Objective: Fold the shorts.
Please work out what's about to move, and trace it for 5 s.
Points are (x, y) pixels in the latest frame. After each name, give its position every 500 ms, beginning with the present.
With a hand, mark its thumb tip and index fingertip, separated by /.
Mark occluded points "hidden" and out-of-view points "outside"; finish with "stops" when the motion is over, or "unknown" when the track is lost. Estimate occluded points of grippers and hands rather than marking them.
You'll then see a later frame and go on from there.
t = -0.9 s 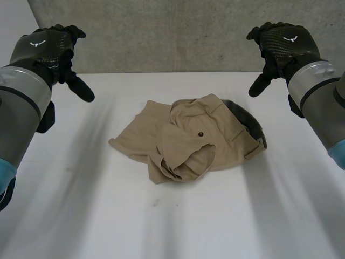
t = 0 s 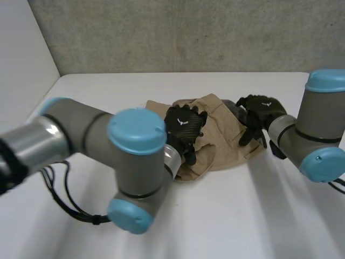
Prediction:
khaki shorts: (190, 137) (191, 141) (192, 144) (193, 145) (194, 144) (225, 106) (218, 118) (216, 112) (216, 114) (198, 120) (176, 109)
left robot hand: (191, 162)/(204, 115) (146, 142)/(156, 107) (126, 135)/(131, 94) (126, 139)/(129, 97) (135, 148)/(135, 128) (119, 95)/(122, 79) (165, 198)/(164, 158) (179, 184)/(168, 147) (157, 156)/(148, 127) (119, 121)/(119, 99) (92, 66)/(98, 49)
right robot hand: (243, 143)/(238, 104) (267, 156)/(254, 126) (275, 135)/(260, 101) (265, 110)/(251, 75) (241, 113)/(229, 94) (274, 45)/(264, 26) (242, 74)/(227, 49) (229, 50)/(218, 28) (240, 54)/(231, 31) (256, 73)/(244, 49) (259, 74)/(246, 51)

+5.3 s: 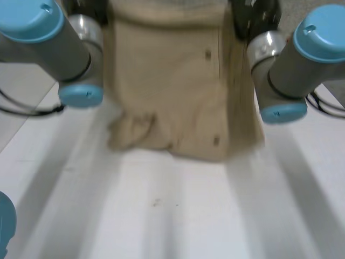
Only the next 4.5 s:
khaki shorts: (181, 81) (169, 58) (175, 132) (181, 168) (193, 161) (196, 145) (195, 144) (195, 144) (220, 153) (189, 154)
left robot hand: (103, 23)/(106, 8) outside (122, 184)/(132, 157) (98, 235)/(121, 203) (119, 169)/(134, 143) (147, 110)/(153, 83) (142, 127)/(149, 88) (128, 164)/(133, 114) (123, 154)/(126, 101) (122, 117)/(121, 57)
right robot hand: (243, 38)/(235, 19) outside (243, 166)/(229, 143) (277, 213)/(249, 186) (276, 175)/(253, 149) (264, 121)/(255, 90) (265, 136)/(259, 102) (268, 174)/(262, 147) (304, 140)/(294, 118) (174, 186)/(144, 155)

